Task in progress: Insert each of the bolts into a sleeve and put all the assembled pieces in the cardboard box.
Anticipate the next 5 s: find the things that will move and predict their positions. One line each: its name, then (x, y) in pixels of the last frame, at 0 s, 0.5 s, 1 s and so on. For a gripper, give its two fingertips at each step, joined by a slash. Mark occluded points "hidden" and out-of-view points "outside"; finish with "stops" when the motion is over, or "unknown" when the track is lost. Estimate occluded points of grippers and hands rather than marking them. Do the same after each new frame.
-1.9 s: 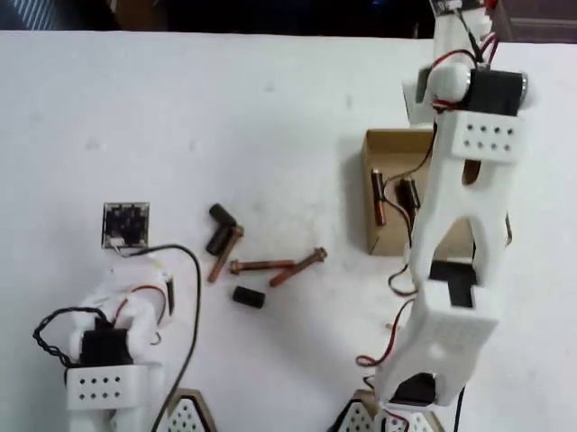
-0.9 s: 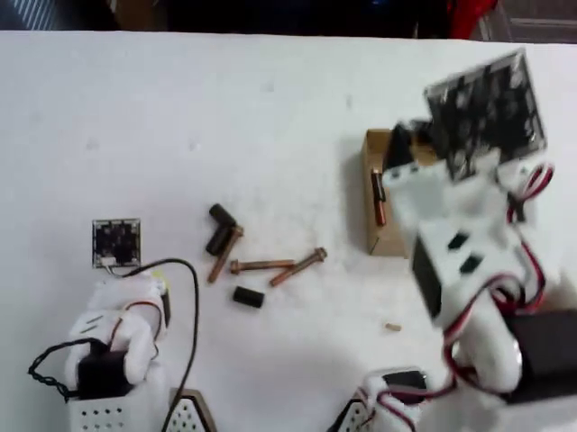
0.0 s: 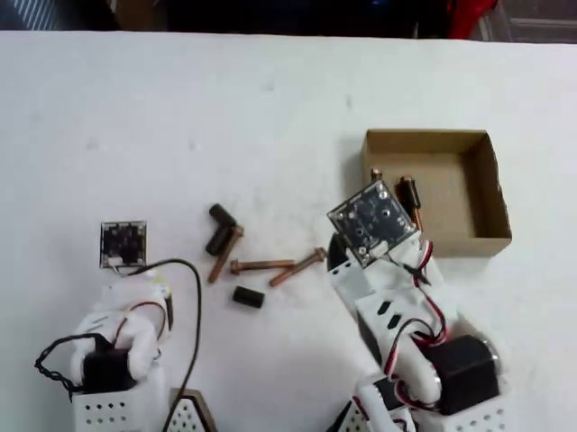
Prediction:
left gripper: (134, 264)/(144, 264) (137, 266)/(147, 266) (137, 266)/(147, 266) (137, 266)/(147, 266) (137, 266)/(147, 266) (137, 266)/(147, 266) (137, 266)/(147, 266) (137, 266)/(147, 266) (129, 267)/(139, 267) (108, 272)/(118, 271) (95, 278)/(104, 276)
right gripper: (335, 233)/(349, 227) (323, 229)/(335, 227) (323, 235)/(335, 232) (323, 240)/(335, 237) (323, 243)/(336, 240) (323, 237)/(336, 234) (295, 244)/(307, 237) (266, 251)/(278, 240) (254, 255)/(267, 242) (252, 262)/(267, 245) (243, 274)/(261, 251)

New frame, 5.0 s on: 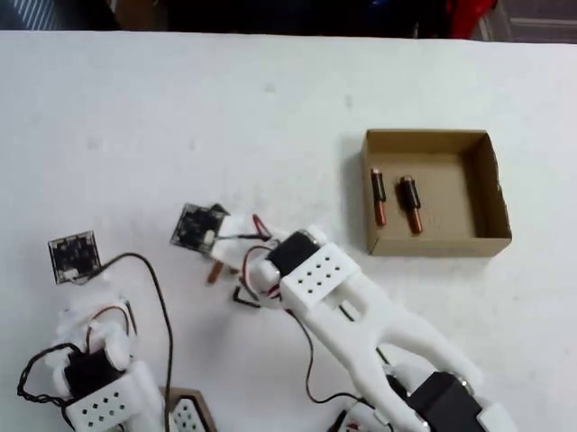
right gripper: (243, 274)/(261, 251) (238, 283)/(257, 258) (239, 278)/(259, 253) (237, 277)/(257, 251) (233, 286)/(253, 259) (232, 303)/(251, 275) (236, 306)/(254, 280) (240, 305)/(254, 283) (241, 304)/(252, 285) stops

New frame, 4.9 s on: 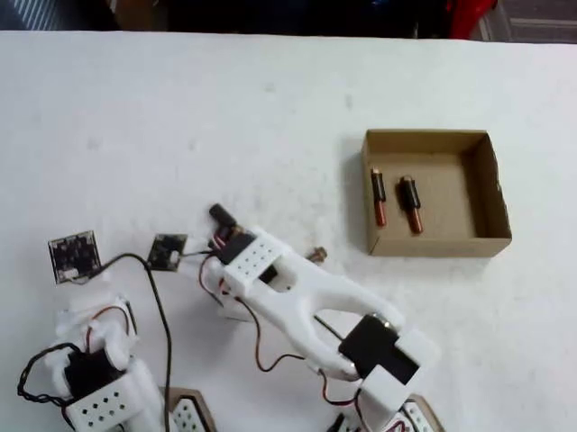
black sleeve: hidden hidden hidden hidden hidden hidden hidden (347, 250) (340, 242) (333, 237) (321, 246)
right gripper: (242, 303)/(251, 287) (242, 290)/(252, 274) (236, 264)/(247, 249) (231, 238)/(242, 223) (229, 217)/(241, 202) (251, 232)/(262, 217) (302, 261)/(316, 245) (334, 253)/(349, 239) (330, 246)/(350, 233) (321, 240)/(344, 229) (310, 251)/(332, 238)

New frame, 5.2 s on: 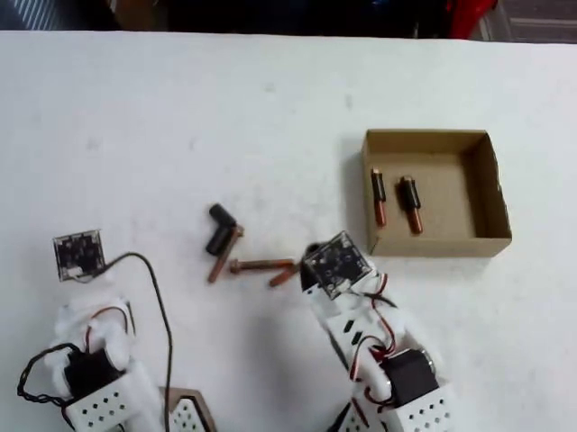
left gripper: (96, 277)/(105, 276) (73, 267)/(81, 268) (50, 256)/(58, 259) (51, 248)/(59, 252) (140, 246)/(148, 250) (190, 237)/(206, 247) (199, 224)/(232, 237) (203, 217)/(247, 226) (212, 225)/(255, 233) (213, 228)/(255, 234) (215, 233)/(256, 238)
right gripper: (304, 257)/(325, 244) (310, 256)/(331, 244) (317, 255)/(337, 243) stops

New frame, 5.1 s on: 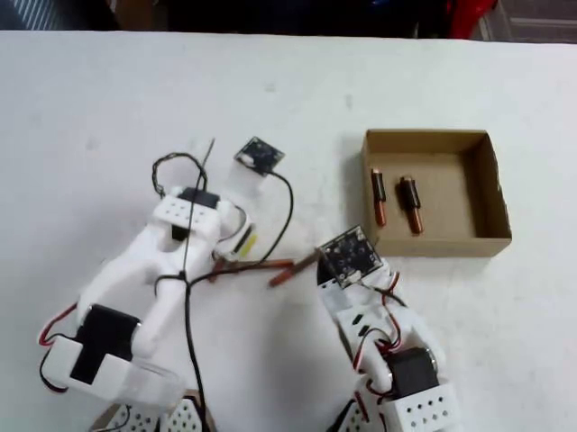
black sleeve: hidden hidden hidden hidden hidden hidden hidden (304, 251) (283, 258) (264, 263) (256, 245)
copper bolt: (225, 254) (225, 254) (221, 248) (229, 255) hidden (203, 190) (199, 195) (207, 209) (205, 212) (196, 214) (201, 204)
left gripper: (215, 234)/(256, 239) (216, 236)/(252, 242) (222, 237)/(234, 245) (231, 244)/(241, 252) (220, 213)/(231, 220) (194, 191)/(212, 199) (188, 193)/(210, 201) (196, 206)/(219, 213) (194, 207)/(218, 213) (185, 210)/(210, 212) (190, 200)/(216, 201)
right gripper: (321, 255)/(341, 243) (321, 255)/(341, 243) (321, 255)/(341, 243) (320, 256)/(340, 244) (316, 257)/(336, 245) (316, 257)/(336, 245) (311, 254)/(331, 243) (292, 255)/(312, 242) (270, 262)/(289, 246) (251, 266)/(270, 249) (241, 245)/(259, 228)

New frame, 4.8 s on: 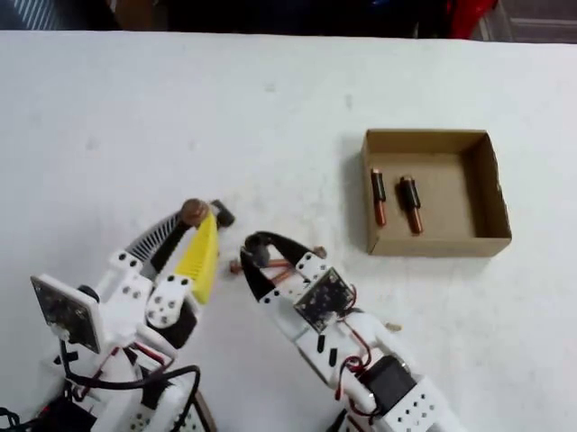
black sleeve: (257, 250) (253, 238) (252, 240) (252, 247) (252, 249) (252, 250) (252, 250) (255, 249) (254, 251) (261, 250) (268, 250)
copper bolt: (196, 214) (210, 190) (211, 187) (224, 196) (231, 205) (235, 215) (240, 228) (250, 241) (252, 246) (259, 245) (266, 243)
left gripper: (185, 210)/(210, 212) (198, 185)/(225, 185) (199, 183)/(225, 182) (213, 191)/(238, 192) (220, 199)/(245, 203) (223, 209)/(248, 215) (229, 223)/(253, 229) (237, 228)/(282, 250) (230, 215)/(293, 249) (180, 207)/(253, 228) (130, 214)/(164, 219)
right gripper: (243, 249)/(261, 233) (238, 238)/(258, 220) (236, 240)/(255, 223) (237, 246)/(255, 229) (237, 248)/(255, 231) (237, 249)/(256, 232) (238, 250)/(257, 233) (239, 248)/(259, 231) (238, 249)/(258, 232) (245, 247)/(265, 230) (252, 245)/(273, 228)

